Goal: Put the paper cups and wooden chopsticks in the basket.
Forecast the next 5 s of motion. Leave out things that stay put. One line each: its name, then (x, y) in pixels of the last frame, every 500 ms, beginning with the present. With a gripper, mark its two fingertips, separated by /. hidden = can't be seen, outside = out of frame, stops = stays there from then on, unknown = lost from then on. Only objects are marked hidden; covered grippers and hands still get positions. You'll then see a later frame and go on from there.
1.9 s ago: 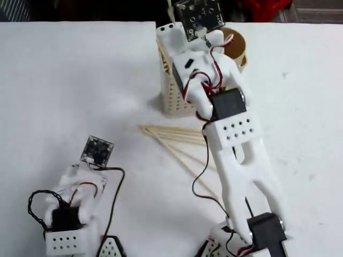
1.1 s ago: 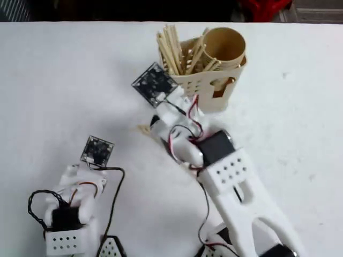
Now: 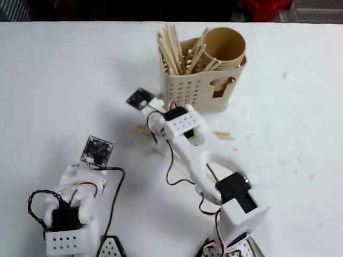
wooden chopstick: (183, 161) (179, 92) (183, 30) (194, 44) (195, 62) (195, 66) stops
wooden chopstick: (184, 157) (183, 160) (183, 160) (183, 160) (183, 160) (183, 160) (183, 160) (183, 160) (184, 157) (187, 154) (183, 108)
right gripper: (164, 146)/(168, 142) (165, 74)/(169, 72) (175, 8)/(181, 6) (181, 12)/(191, 9) (173, 50)/(186, 43) (166, 147)/(174, 137) (166, 158)/(174, 149) (167, 156)/(175, 147) (169, 151)/(172, 147) (173, 147)/(176, 144) (172, 97)/(176, 95)

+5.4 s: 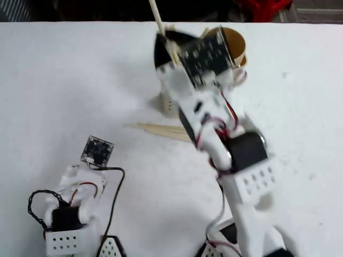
wooden chopstick: (168, 43) (186, 46) (182, 67) stops
wooden chopstick: (171, 135) (171, 135) (171, 135) (171, 135) (171, 135) (171, 135) (171, 135) (171, 135) (171, 136) (171, 139) (171, 142)
wooden chopstick: (190, 140) (190, 140) (190, 140) (190, 140) (190, 140) (190, 140) (190, 140) (190, 140) (189, 140) (185, 141) (183, 142)
left gripper: (92, 170)/(99, 172) (92, 170)/(99, 172) (93, 170)/(100, 173) (104, 164)/(109, 169) (138, 150)/(142, 159) (180, 131)/(182, 145) (185, 126)/(186, 140) (185, 133)/(187, 146) (185, 135)/(187, 145) (185, 138)/(186, 142) (181, 128)/(184, 136)
right gripper: (162, 32)/(168, 31) (174, 19)/(188, 16) (221, 96)/(234, 94) (240, 147)/(250, 145) (252, 180)/(260, 179) (256, 186)/(263, 186) stops

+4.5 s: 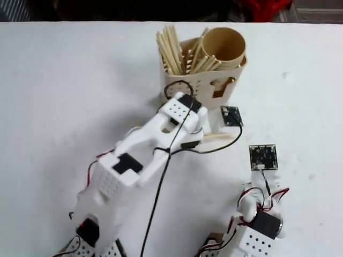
wooden chopstick: (171, 139) (171, 142) (171, 142) (170, 148) (169, 150) (168, 152) (167, 153) (166, 150) (167, 126) (180, 64) (185, 49)
wooden chopstick: (185, 141) (183, 142) (183, 142) (182, 150) (182, 153) (180, 155) stops
left gripper: (185, 138)/(186, 142) (181, 128)/(184, 136) (180, 139)/(184, 149) (181, 145)/(185, 153) (182, 147)/(185, 154) (179, 142)/(183, 151) (178, 142)/(182, 150) (181, 144)/(182, 148) (183, 118)/(184, 121) (190, 52)/(193, 56) (188, 28)/(192, 31)

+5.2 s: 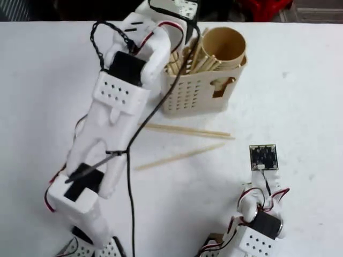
wooden chopstick: (186, 43) (185, 69) stops
wooden chopstick: (180, 157) (180, 157) (180, 157) (180, 157) (179, 153) (183, 103) (191, 46) (186, 55) (181, 64) (179, 66) (178, 66)
left gripper: (188, 19)/(192, 21) (174, 16)/(185, 21) (177, 83)/(184, 91) (180, 150)/(182, 161) (182, 150)/(184, 154) (186, 100)/(188, 104) (185, 40)/(190, 43) (169, 41)/(176, 45) (153, 43)/(163, 48) (139, 81)/(148, 88) (134, 107)/(140, 115)

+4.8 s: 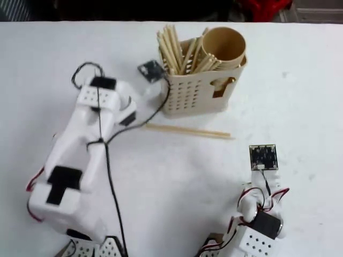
beige perforated basket: (202, 77) (202, 77) (202, 77) (202, 77) (202, 77) (202, 76) (210, 76) stops
stack of brown paper cups: (222, 58) (222, 58) (222, 58) (222, 58) (222, 58) (223, 57) (232, 56) stops
wooden chopstick: (178, 64) (178, 64) (178, 64) (178, 64) (178, 64) (179, 63) (186, 64) stops
wooden chopstick: (195, 66) (195, 66) (195, 66) (195, 66) (195, 66) (196, 66) (203, 66) stops
wooden chopstick: (182, 67) (182, 67) (182, 67) (182, 67) (182, 67) (183, 66) (190, 67) stops
wooden chopstick: (185, 69) (185, 69) (185, 69) (185, 69) (185, 69) (186, 68) (196, 69) stops
wooden chopstick: (178, 66) (178, 66) (178, 66) (178, 66) (178, 66) (179, 66) (187, 66) stops
wooden chopstick: (184, 130) (184, 130) (184, 130) (184, 130) (184, 130) (184, 130) (184, 130) (184, 130) (184, 130) (183, 133) (181, 137)
wooden chopstick: (188, 133) (187, 134) (187, 134) (187, 135) (187, 135) (187, 135) (187, 135) (187, 135) (187, 135) (187, 139) (188, 144)
left gripper: (131, 104)/(138, 112) (137, 112)/(142, 119) (143, 119)/(146, 126) (149, 127)/(150, 133) (144, 114)/(147, 120) (134, 102)/(139, 107) (138, 97)/(144, 101) (124, 97)/(132, 100) (128, 110)/(135, 111) (136, 127)/(143, 128) (144, 143)/(150, 146)

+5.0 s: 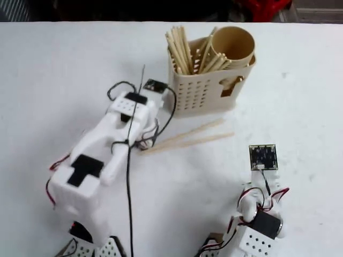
wooden chopstick: (181, 137) (181, 138) (181, 138) (181, 138) (181, 138) (183, 139) (195, 145) (206, 151) (214, 155) (215, 155) (225, 147)
wooden chopstick: (188, 144) (188, 144) (188, 144) (188, 144) (188, 144) (189, 145) (198, 150) (207, 155) (213, 158) (213, 156) (214, 155)
left gripper: (144, 143)/(150, 146) (128, 126)/(134, 127) (100, 124)/(106, 125) (97, 124)/(104, 125) (95, 124)/(102, 124) stops
right gripper: (256, 186)/(263, 186) (250, 181)/(259, 179) (238, 169)/(264, 154) (215, 161)/(228, 140) (192, 153)/(191, 127) (183, 151)/(179, 129) (191, 149)/(191, 134) (200, 147)/(203, 139) (205, 146)/(210, 142) (207, 145)/(211, 142) (215, 136)/(219, 133)

